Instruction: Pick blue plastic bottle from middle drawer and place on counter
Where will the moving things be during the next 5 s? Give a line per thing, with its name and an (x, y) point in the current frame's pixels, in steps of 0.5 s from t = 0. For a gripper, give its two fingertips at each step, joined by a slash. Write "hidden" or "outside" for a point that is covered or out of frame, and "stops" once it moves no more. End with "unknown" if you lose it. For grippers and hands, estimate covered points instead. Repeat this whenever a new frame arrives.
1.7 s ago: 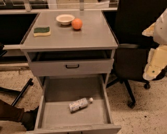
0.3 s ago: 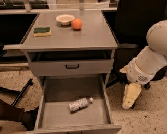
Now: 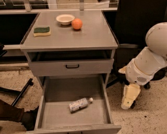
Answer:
robot gripper: (124, 108)/(119, 71) (109, 111)/(105, 78) (100, 110)/(98, 80) (95, 107)/(95, 79) (90, 104)/(90, 79) (84, 104)/(83, 80) (81, 107)/(81, 84) (81, 110)/(81, 87) (82, 111)/(82, 89) (82, 112)/(84, 92) (81, 107)/(82, 96)

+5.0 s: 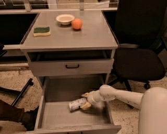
blue plastic bottle: (80, 104) (79, 98) (78, 91) (77, 82) (77, 79) (76, 70) (72, 49) (72, 45) (70, 36) (70, 28) (73, 33)
robot gripper: (81, 107)/(82, 96) (80, 102)/(82, 92) (79, 95)/(81, 84) (78, 87)/(80, 76) (78, 83)/(80, 72) (77, 75)/(80, 63) (75, 56)/(77, 41) (74, 52)/(76, 36) (73, 43)/(75, 28) (73, 34)/(75, 20) (74, 37)/(77, 26)

